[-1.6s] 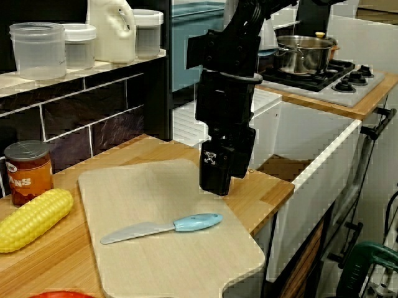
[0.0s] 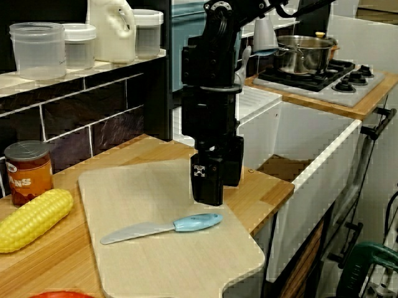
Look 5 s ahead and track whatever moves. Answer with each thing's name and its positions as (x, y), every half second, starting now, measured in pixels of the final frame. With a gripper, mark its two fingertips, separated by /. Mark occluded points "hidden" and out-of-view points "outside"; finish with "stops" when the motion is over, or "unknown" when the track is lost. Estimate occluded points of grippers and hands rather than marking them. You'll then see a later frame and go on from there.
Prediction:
black robot gripper: (208, 203)/(228, 184) (207, 209)/(221, 185) (205, 215)/(212, 187) (203, 218)/(206, 188) (202, 218)/(205, 188) (201, 219)/(203, 188) (200, 222)/(198, 193) (200, 225)/(196, 198) (203, 231)/(198, 203) (200, 230)/(196, 202) (197, 229)/(193, 201)

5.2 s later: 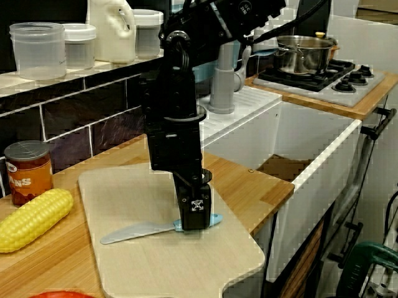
black robot gripper: (196, 228)/(192, 201) (196, 230)/(192, 202) (195, 231)/(191, 204) (194, 232)/(190, 207) (193, 234)/(188, 210) (192, 236)/(188, 211) (193, 237)/(188, 212) (193, 239)/(188, 213) (191, 239)/(187, 213) (189, 240)/(185, 214) (187, 239)/(184, 215)

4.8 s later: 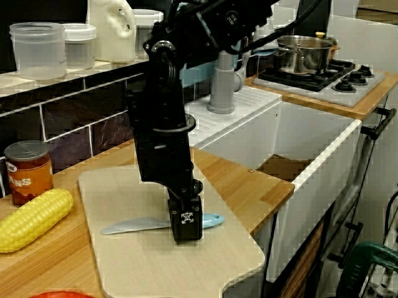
toy knife with light blue handle: (164, 224) (164, 223) (164, 221) (165, 220) (172, 224) (168, 219) (164, 215) (176, 204) (198, 189) (221, 174) (235, 165)
black robot gripper: (188, 240)/(184, 214) (186, 237)/(184, 217) (185, 234)/(183, 219) (185, 233)/(184, 222) (190, 237)/(189, 227) (185, 233)/(185, 223) (179, 228)/(181, 219) (189, 217)/(192, 209) (209, 201)/(213, 193) (230, 185)/(234, 178) (243, 175)/(247, 169)

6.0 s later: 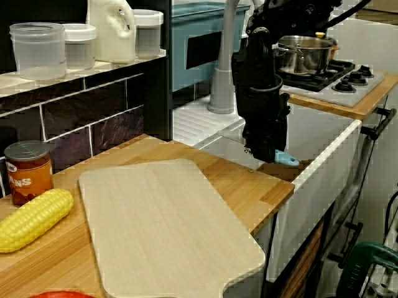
black robot gripper: (265, 160)/(271, 156) (260, 164)/(272, 154) (256, 168)/(273, 151) (248, 170)/(271, 151) (226, 169)/(258, 157) (205, 167)/(245, 163) (180, 168)/(227, 172) (158, 171)/(210, 180) (149, 178)/(201, 187) (139, 186)/(191, 194) (137, 189)/(190, 195)

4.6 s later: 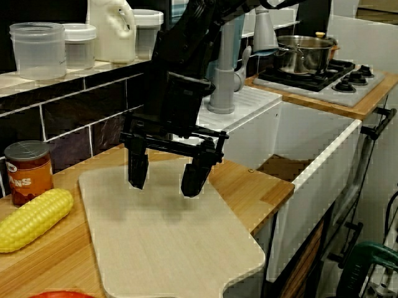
black robot gripper: (137, 188)/(190, 196) (138, 190)/(190, 195) (133, 195)/(185, 201) (118, 207)/(170, 213) (101, 220)/(154, 225) (85, 232)/(139, 234) (73, 238)/(124, 238) (75, 242)/(110, 241) (87, 245)/(97, 245) (84, 250)/(94, 250) (81, 255)/(91, 255)

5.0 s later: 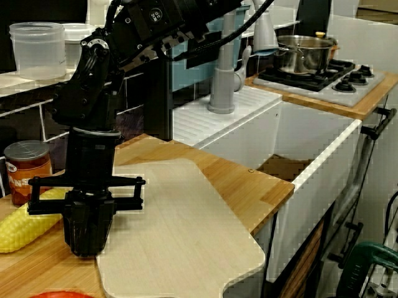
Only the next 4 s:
light wooden cutting board: (167, 232) (167, 232) (169, 231) (171, 230) (174, 228) (178, 227) (184, 224) (189, 221) (195, 217)
black robot gripper: (81, 255)/(91, 255) (78, 256)/(88, 256) (80, 257)/(90, 257) (84, 257)/(94, 257) (88, 257)/(98, 257) (93, 257)/(103, 256) (100, 253)/(110, 251) (108, 247)/(118, 246) (115, 241)/(125, 241)

